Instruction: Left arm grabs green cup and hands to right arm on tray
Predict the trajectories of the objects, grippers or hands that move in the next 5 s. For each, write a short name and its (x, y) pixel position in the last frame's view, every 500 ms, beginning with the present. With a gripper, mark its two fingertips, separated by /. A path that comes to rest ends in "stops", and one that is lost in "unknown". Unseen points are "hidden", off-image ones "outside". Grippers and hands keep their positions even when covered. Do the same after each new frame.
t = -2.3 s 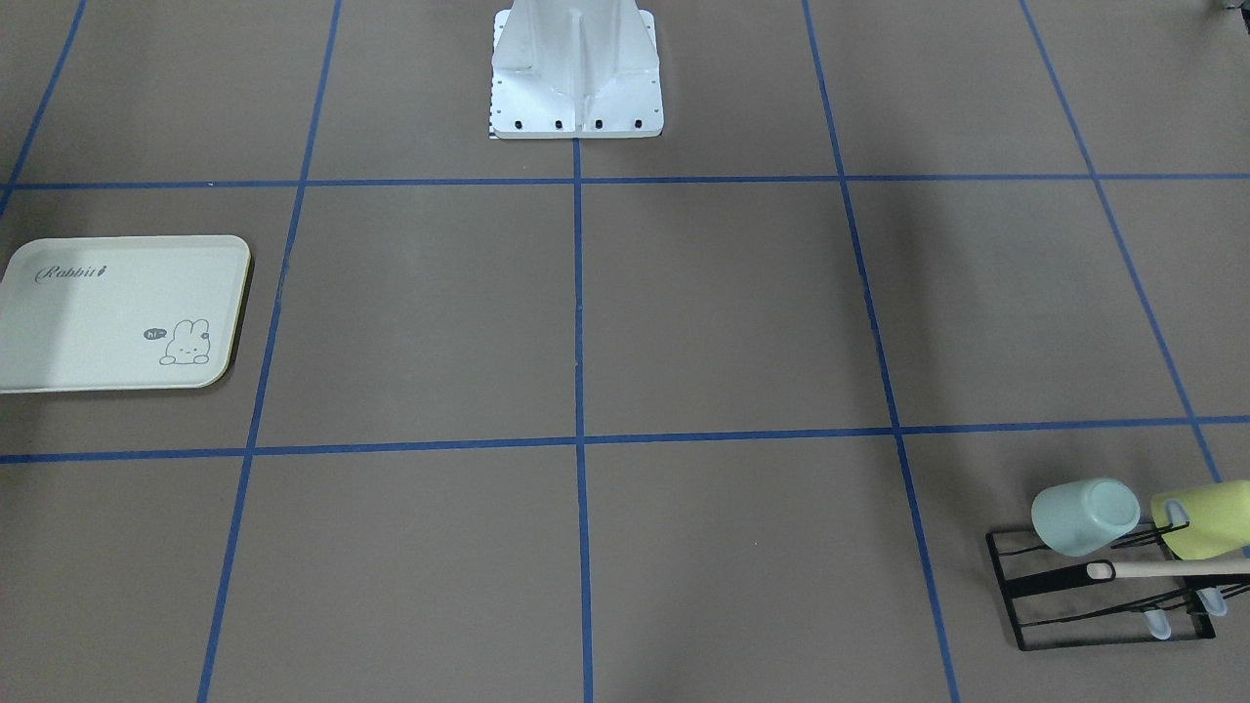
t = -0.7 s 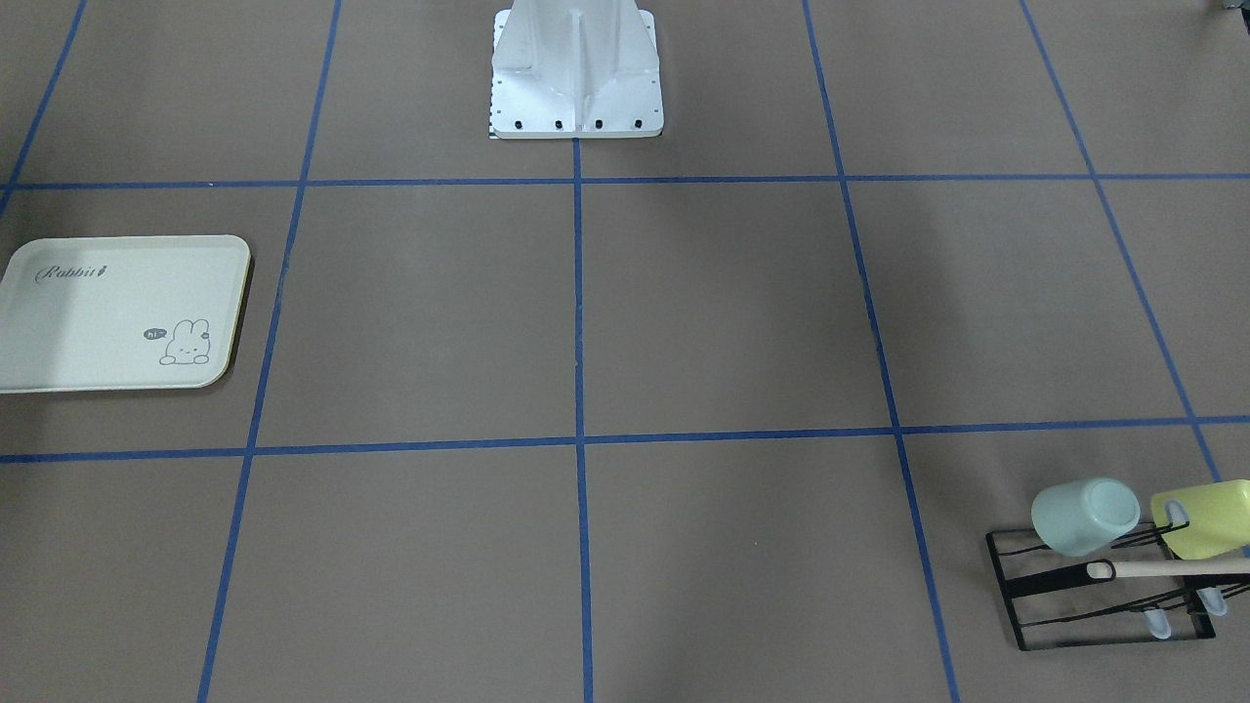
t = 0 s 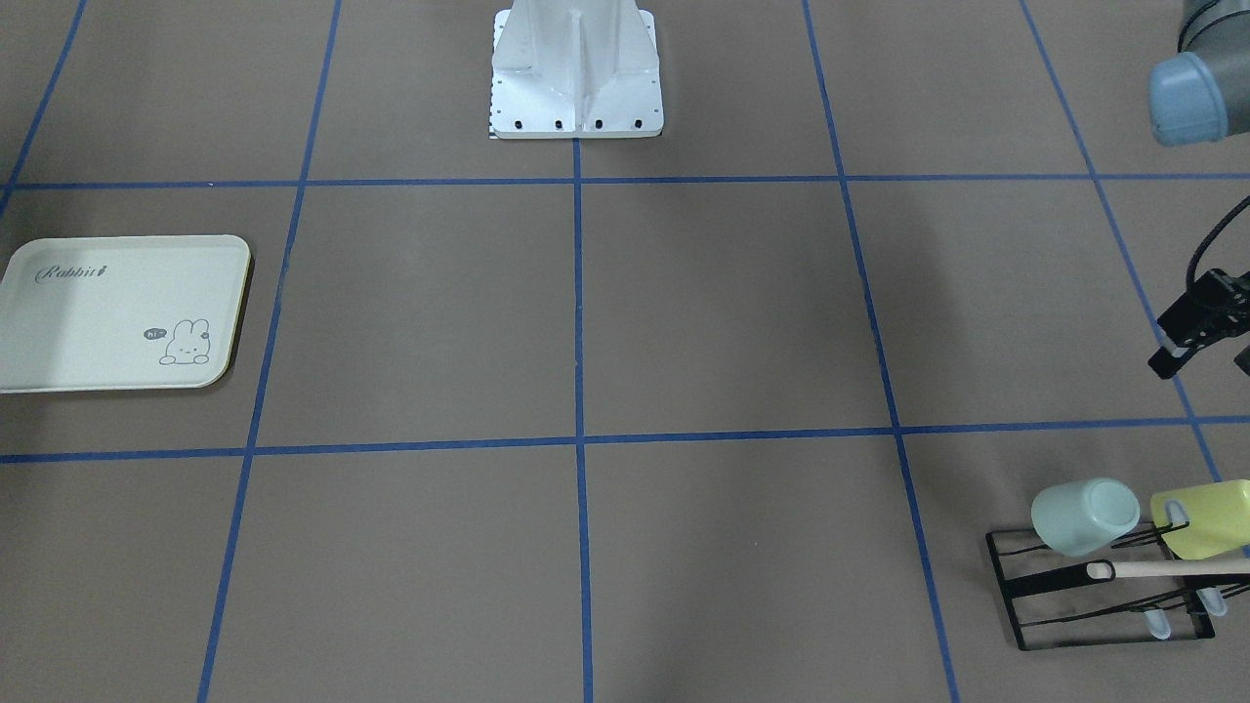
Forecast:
pale green cup: (1086, 516) (1086, 516) (1086, 516) (1086, 516) (1086, 516) (1084, 516) (1082, 517) (1080, 517) (1116, 498) (1145, 475) (1117, 453)
robot's left gripper: (1242, 372)/(1160, 372) (1173, 408)/(1093, 424) (1153, 449)/(1077, 470) (1141, 484)/(1067, 504) (1143, 501)/(1068, 522) (1135, 502)/(1062, 523) (1122, 505)/(1059, 523) (1116, 506)/(1062, 519) (1147, 488)/(1090, 499) (1211, 456)/(1150, 468) outside/(1200, 430)

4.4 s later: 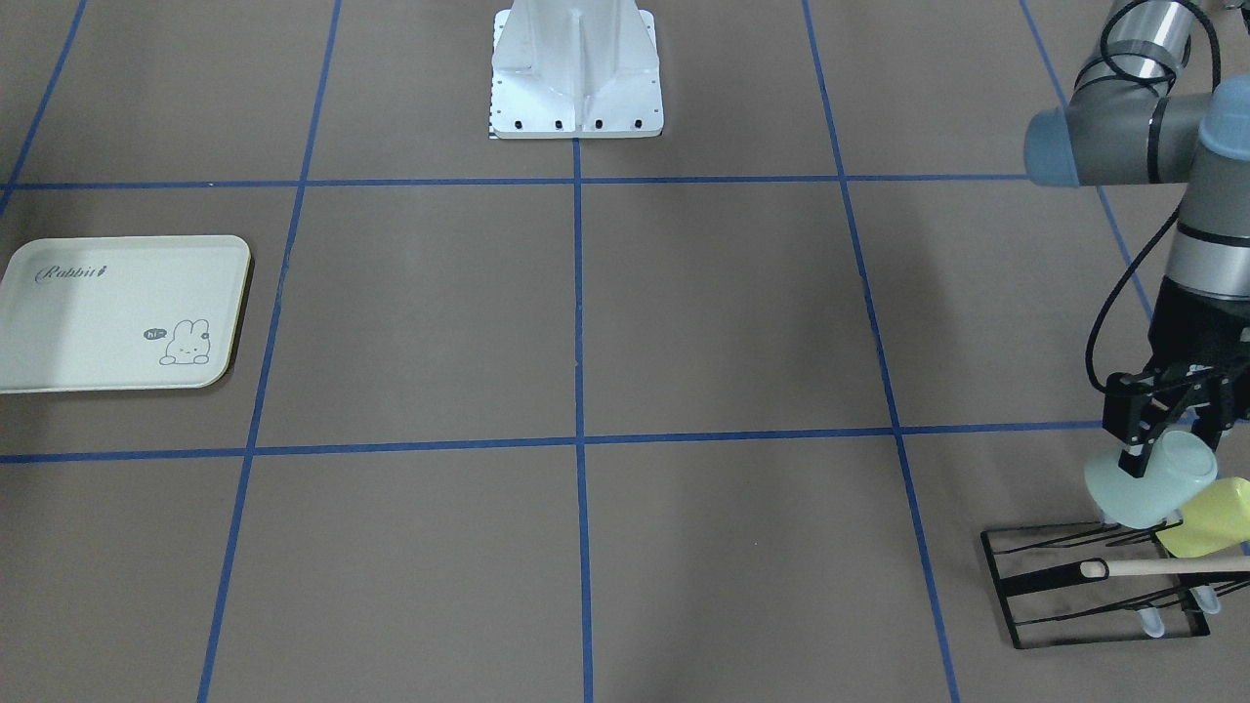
pale green cup: (1150, 478) (1122, 457) (1094, 436) (897, 392) (748, 339) (638, 285) (568, 235) (540, 189) (511, 142) (496, 119) (496, 123)
robot's left gripper: (1191, 464)/(1131, 476) outside/(1204, 432) (1163, 409)/(1116, 430) (932, 374)/(898, 395) (741, 314)/(708, 332) (644, 262)/(609, 279) (591, 213)/(555, 226) (550, 147)/(512, 158) (533, 107)/(500, 120) stops
robot's right gripper: outside outside outside (39, 422)/outside (136, 352)/(98, 378) (202, 256)/(187, 307) (329, 135)/(346, 206) (333, 71)/(371, 151) (324, 44)/(375, 127) (357, 35)/(405, 113) (369, 28)/(418, 108)

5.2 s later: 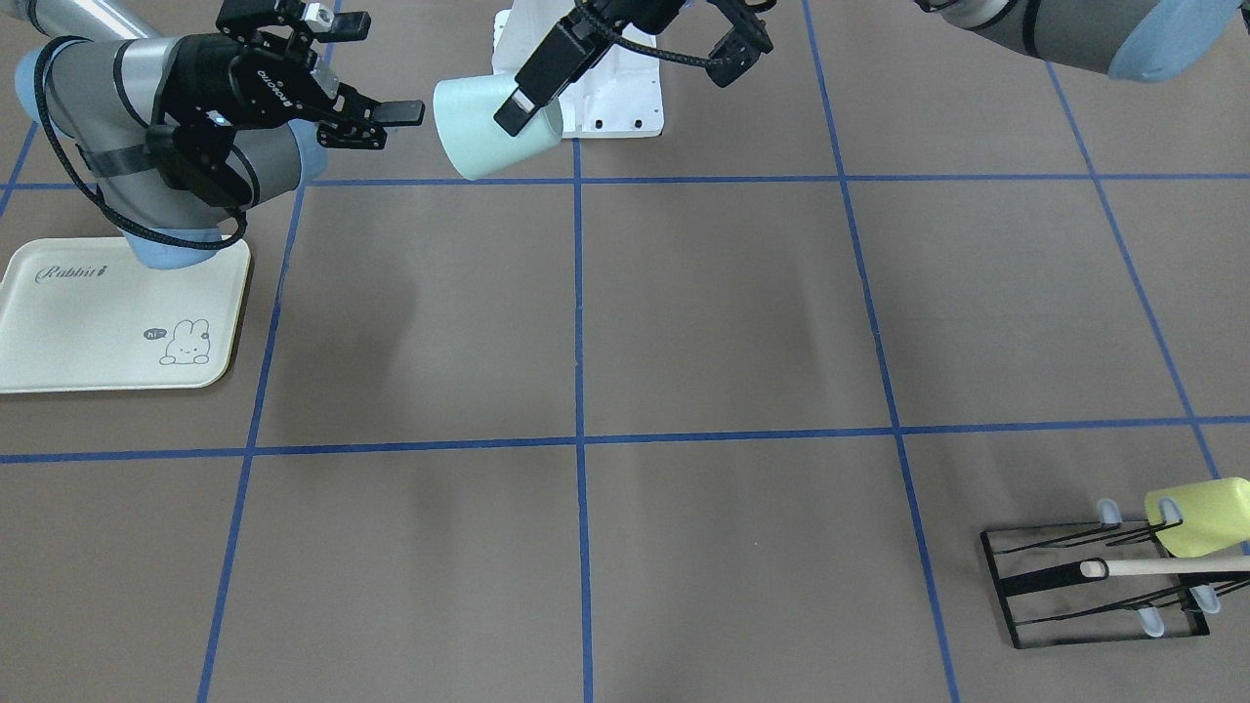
pale green cup: (496, 125) (485, 126) (474, 127) (465, 125) (457, 121) (449, 117) (446, 115) (444, 114) (442, 112) (440, 110) (421, 143)
robot's left gripper: (529, 107)/(502, 126) (523, 105)/(495, 124) (508, 111)/(478, 131) (498, 106)/(467, 126) (494, 101)/(462, 121) (483, 103)/(451, 122) (481, 103)/(448, 122) (480, 100)/(447, 118) (478, 98)/(446, 116) (478, 97)/(444, 114) (486, 85)/(439, 107)
robot's right gripper: (370, 29)/(420, 110) (369, 31)/(420, 112) (371, 31)/(421, 111) (370, 31)/(421, 111) (370, 34)/(420, 113) (388, 49)/(422, 105) (393, 55)/(423, 103) (404, 67)/(420, 93) (408, 72)/(418, 90) stops

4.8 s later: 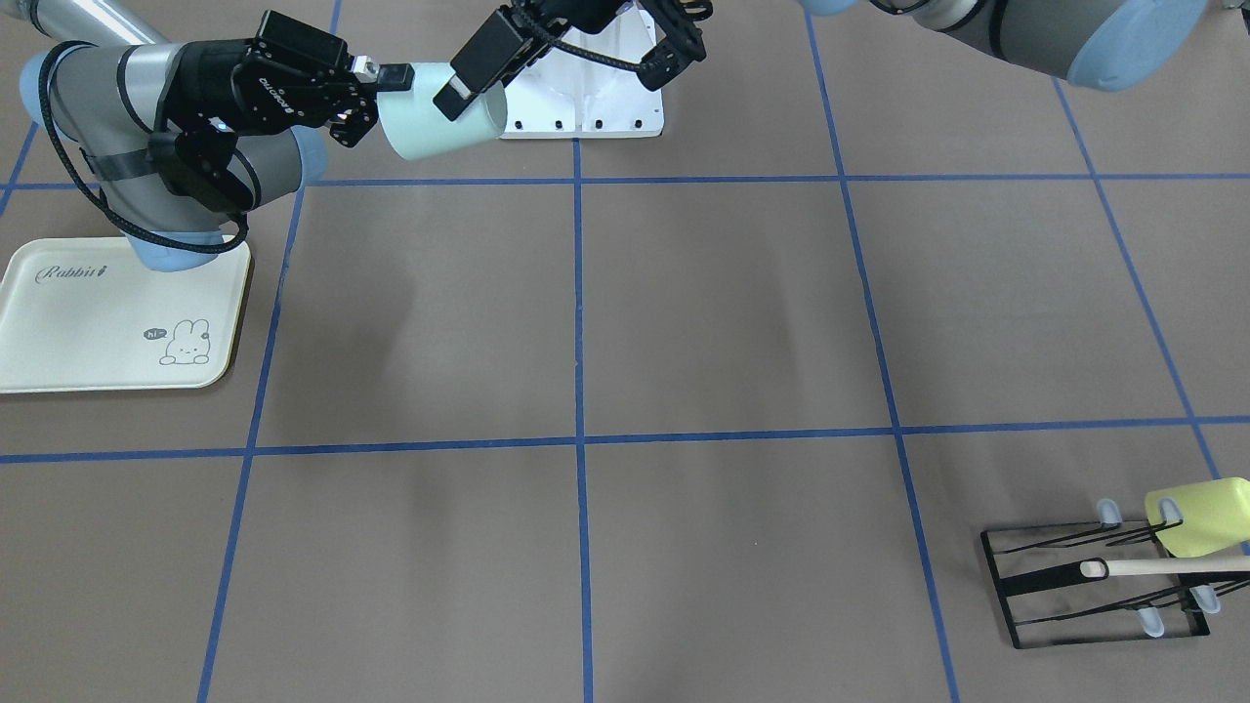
pale green cup: (439, 109) (387, 203) (334, 297) (249, 385) (134, 469) (79, 453) (33, 421) (43, 366) (75, 315) (92, 304) (101, 303)
robot's left gripper: (482, 89)/(441, 110) (489, 86)/(441, 108) (493, 90)/(445, 111) (516, 117)/(459, 126) (622, 191)/(556, 189) (772, 239)/(690, 234) (899, 286)/(804, 284) (999, 293)/(898, 292) (1126, 283)/(1018, 281) (1141, 288)/(1035, 288) (1140, 291)/(1034, 291)
robot's right gripper: (411, 79)/(413, 82) (406, 88)/(408, 92) (332, 229)/(334, 232) (260, 384)/(259, 386) (150, 455)/(147, 457) (69, 468)/(65, 469) (35, 422)/(31, 423) (64, 335)/(60, 336) (110, 302)/(106, 303) (120, 299)/(117, 299) (131, 299)/(126, 301)

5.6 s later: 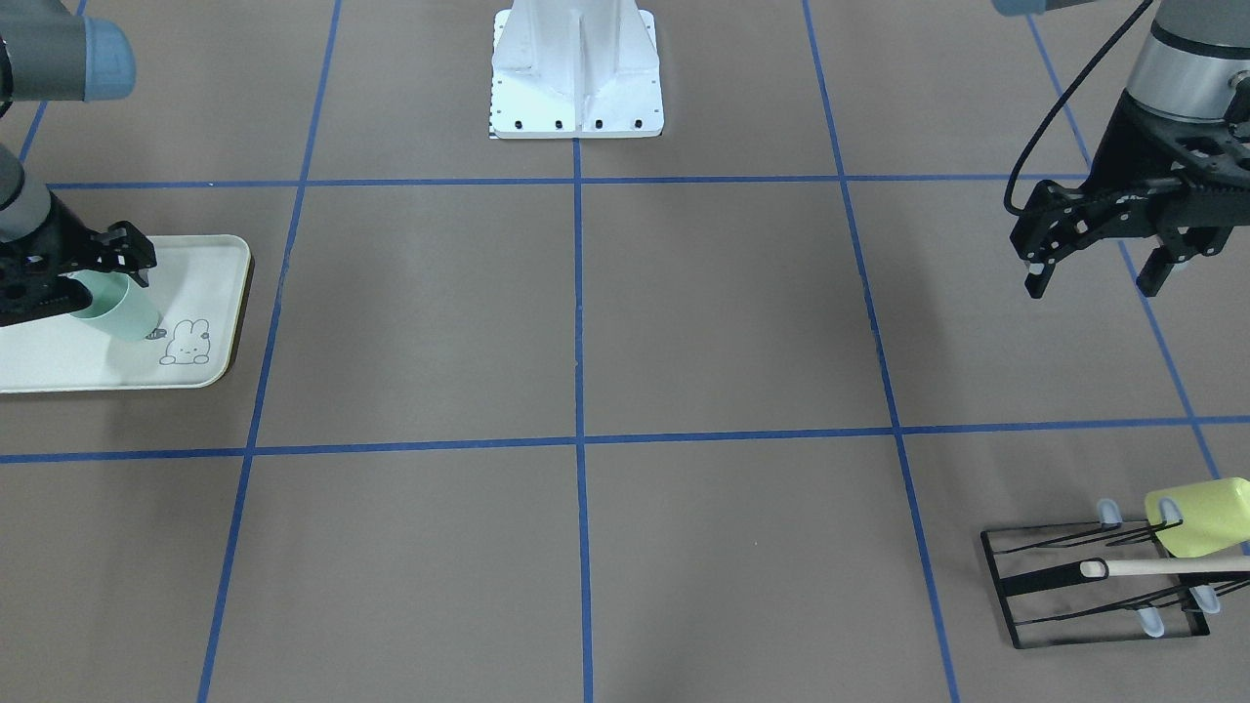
robot's left gripper: (1139, 293)/(1034, 294) (1160, 289)/(1053, 285) (1231, 267)/(1128, 257) outside/(1238, 240) outside outside stops
robot's right gripper: (136, 284)/(62, 301) (6, 266)/outside outside outside outside outside outside outside stops

